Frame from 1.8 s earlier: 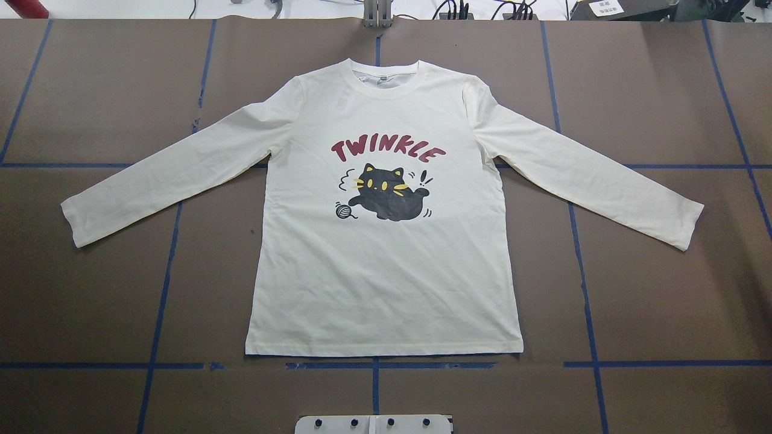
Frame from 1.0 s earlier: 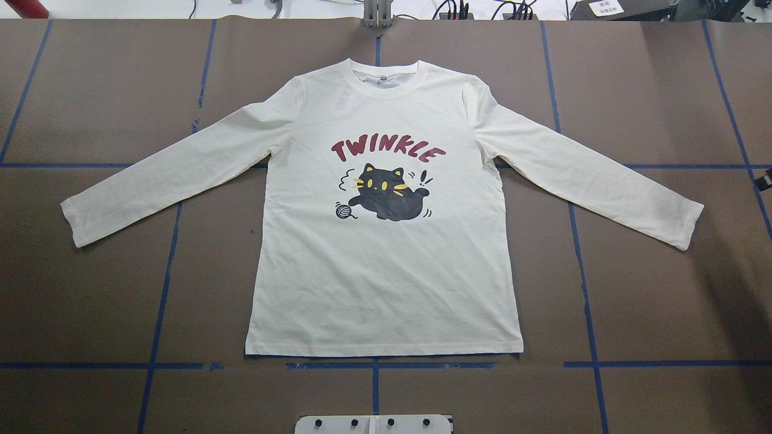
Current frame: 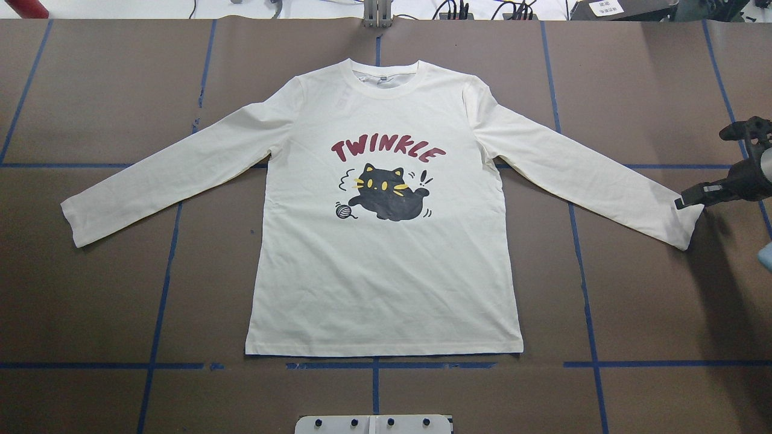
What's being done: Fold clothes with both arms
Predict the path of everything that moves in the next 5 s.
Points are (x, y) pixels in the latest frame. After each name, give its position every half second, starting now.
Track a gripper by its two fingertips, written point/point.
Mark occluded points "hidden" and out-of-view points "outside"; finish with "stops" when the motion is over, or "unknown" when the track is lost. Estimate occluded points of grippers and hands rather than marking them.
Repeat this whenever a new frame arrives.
white long-sleeve shirt: (382, 207) (381, 207) (376, 207) (368, 208) (359, 210) stops
robot's left gripper: outside outside outside outside outside outside outside (35, 199)/(72, 201) (57, 205)/(88, 207) (74, 201)/(78, 202) (73, 197)/(79, 198)
robot's right gripper: (678, 206)/(706, 202) (688, 208)/(695, 208) (634, 184)/(634, 184) (453, 159)/(454, 160) (286, 165)/(287, 165) (238, 190)/(250, 194) (227, 161)/(274, 181) (360, 156)/(404, 181) (406, 157)/(448, 183) (409, 159)/(451, 185) (413, 160)/(455, 186)

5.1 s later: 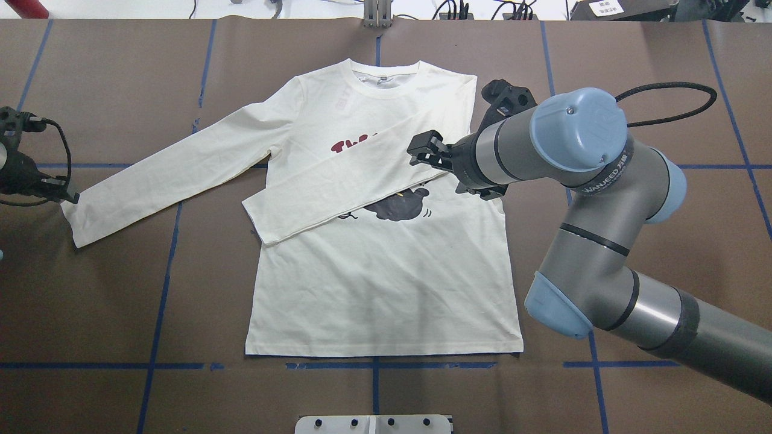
white long-sleeve shirt: (357, 210) (357, 210) (357, 210) (357, 210) (357, 210) (359, 210) (370, 210) (382, 212) stops
robot's left gripper: (63, 199)/(79, 200) (50, 197)/(81, 200) (54, 202)/(83, 204) (59, 206)/(85, 208) (80, 205)/(82, 205) (105, 197)/(106, 197) (248, 161)/(249, 160) (453, 171)/(454, 171) (502, 197)/(508, 195) (386, 175)/(419, 163) (304, 186)/(335, 176)
robot's right gripper: (415, 161)/(457, 187) (419, 164)/(461, 189) (420, 164)/(461, 190) (420, 165)/(462, 190) (421, 165)/(463, 190) (432, 165)/(474, 191) (510, 154)/(552, 183) (580, 145)/(623, 171) (609, 137)/(652, 163) (542, 188)/(585, 210) (484, 285)/(526, 303)

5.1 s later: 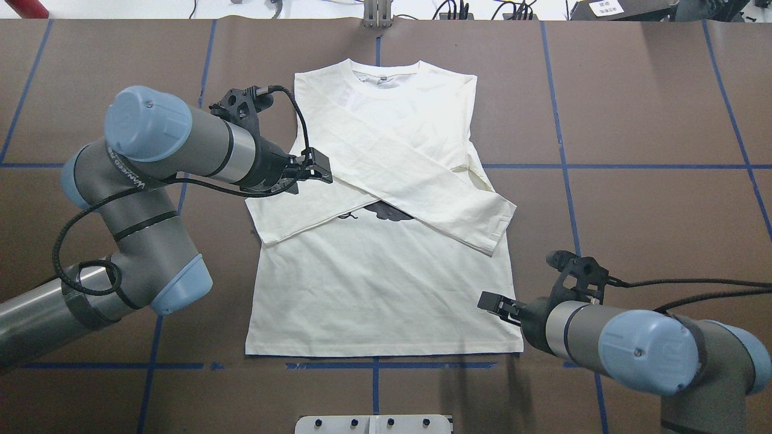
robot's left gripper: (300, 188)/(331, 178) (296, 189)/(328, 179) (294, 190)/(327, 179) (293, 190)/(326, 179) (291, 191)/(325, 180) (287, 197)/(320, 184) (258, 267)/(298, 251) (232, 338)/(272, 321) (234, 353)/(268, 339) (253, 348)/(256, 347) (258, 350)/(258, 350)
robot's right gripper: (484, 303)/(525, 321) (494, 336)/(530, 353) (503, 342)/(531, 356) (509, 344)/(528, 354) (510, 345)/(522, 351) (514, 346)/(515, 346) stops

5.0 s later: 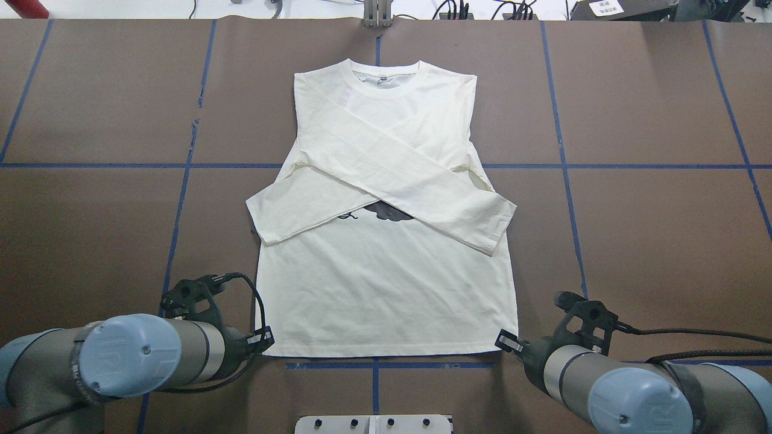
white long-sleeve shirt: (382, 212) (380, 212) (379, 211) (376, 199) (372, 177) (367, 168) stops
robot's left gripper: (258, 351)/(258, 350) (227, 387)/(227, 387) (242, 335)/(243, 335) (260, 204)/(260, 204) (240, 140)/(240, 139) (235, 132)/(235, 132) (233, 133)/(234, 133) (233, 134)/(233, 133) (229, 127)/(239, 124) (225, 112)/(235, 108) (223, 101)/(234, 97)
robot's right gripper: (512, 343)/(513, 344) (521, 372)/(522, 373) (515, 312)/(516, 313) (495, 210)/(496, 210) (498, 151)/(499, 151) (481, 128)/(482, 129) (477, 104)/(478, 104) (478, 105)/(479, 105) (468, 108)/(475, 111) (456, 104)/(474, 113) (479, 169)/(502, 184)

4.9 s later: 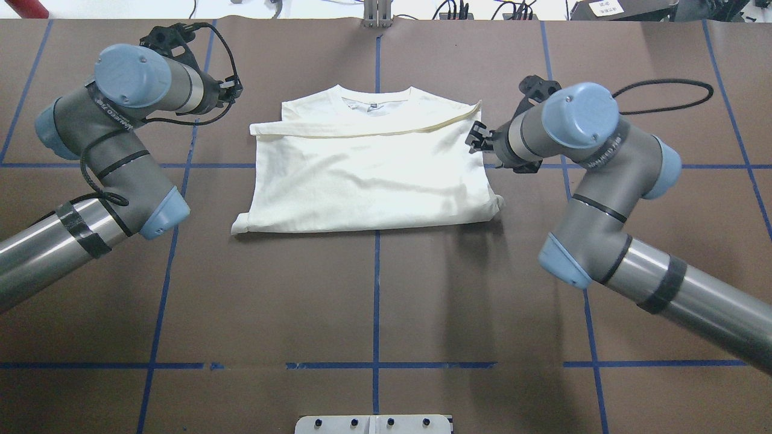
white long-sleeve shirt: (369, 163) (369, 163) (369, 163) (373, 166) (389, 182) (438, 252) (461, 309) stops
robot's left gripper: (223, 103)/(234, 99) (222, 99)/(233, 95) (217, 96)/(228, 91) (217, 95)/(227, 91) (218, 95)/(228, 91) (236, 95)/(249, 90) (270, 157)/(294, 144) (308, 258)/(336, 239) (319, 283)/(341, 268) (318, 278)/(338, 264) (319, 273)/(330, 265)
robot's right gripper: (474, 152)/(495, 165) (483, 194)/(509, 210) (479, 200)/(504, 216) (487, 210)/(497, 216) (494, 223)/(496, 224) (529, 353)/(531, 354) outside (517, 309)/(560, 337) (527, 249)/(568, 278) (527, 248)/(568, 277) (520, 244)/(559, 272)

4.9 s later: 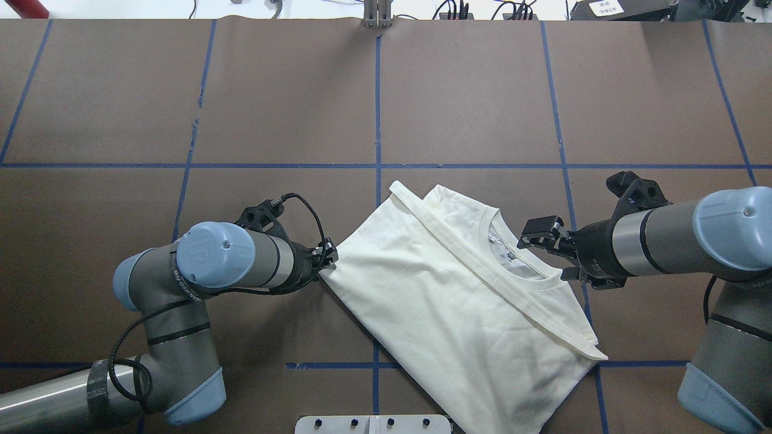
white long-sleeve shirt: (461, 309) (455, 303) (432, 270) (393, 204) (383, 186) stops
robot's left gripper: (317, 275)/(334, 264) (320, 262)/(322, 260) (316, 184)/(318, 183) (327, 90)/(329, 89) (330, 69)/(339, 62) (298, 101)/(318, 86) (287, 108)/(307, 93) stops
robot's right gripper: (521, 244)/(561, 273) (518, 243)/(558, 272) (509, 241)/(548, 270) (495, 236)/(534, 265) (474, 229)/(513, 257) (434, 235)/(477, 252) (409, 254)/(454, 253) (413, 260)/(456, 252) (452, 258)/(495, 246) (485, 260)/(529, 244) (441, 266)/(487, 269)

